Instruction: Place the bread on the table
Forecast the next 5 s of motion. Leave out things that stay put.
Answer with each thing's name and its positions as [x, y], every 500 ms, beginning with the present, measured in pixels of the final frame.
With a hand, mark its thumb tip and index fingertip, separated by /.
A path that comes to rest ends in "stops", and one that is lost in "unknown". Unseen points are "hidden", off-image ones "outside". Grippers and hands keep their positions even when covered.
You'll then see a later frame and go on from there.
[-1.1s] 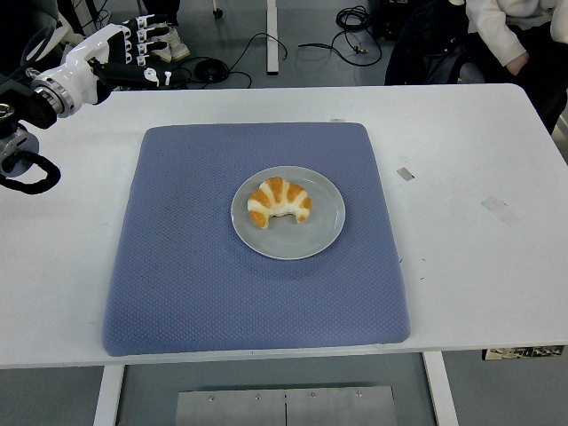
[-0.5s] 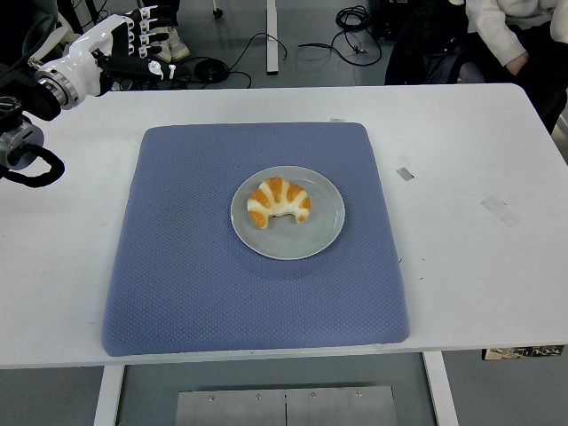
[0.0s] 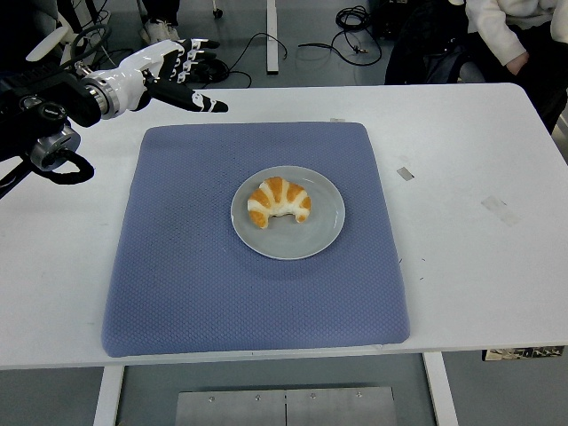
black and white robot hand: [228, 108]/[219, 44] [259, 131]/[256, 61] [279, 167]/[283, 100] [282, 194]/[294, 130] [281, 212]/[298, 150] [276, 218]/[296, 159] [277, 217]/[298, 165] [278, 217]/[297, 176] [279, 218]/[299, 179] [276, 215]/[295, 179] [276, 211]/[292, 186]

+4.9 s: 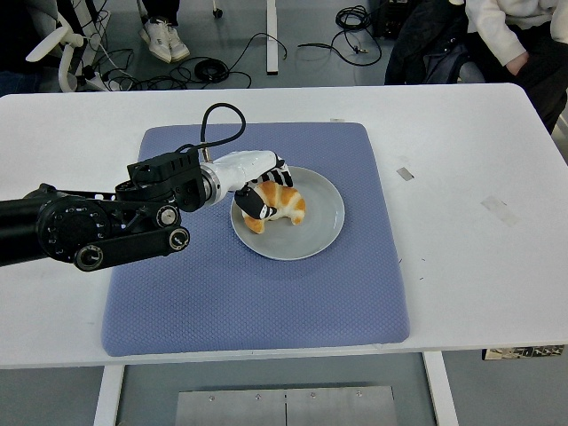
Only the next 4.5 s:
croissant bread: [274, 205] [274, 207] [276, 190] [223, 157] [186, 156] [177, 170] [169, 175] [173, 167] stops
black and white robot hand: [276, 211]/[292, 185] [278, 210]/[292, 188] [280, 192]/[293, 171] [227, 159]/[238, 137] [189, 158]/[199, 137] [181, 171]/[191, 150] [173, 176]/[182, 156] [175, 179]/[187, 138] [182, 159]/[185, 104] [171, 85]/[162, 34]

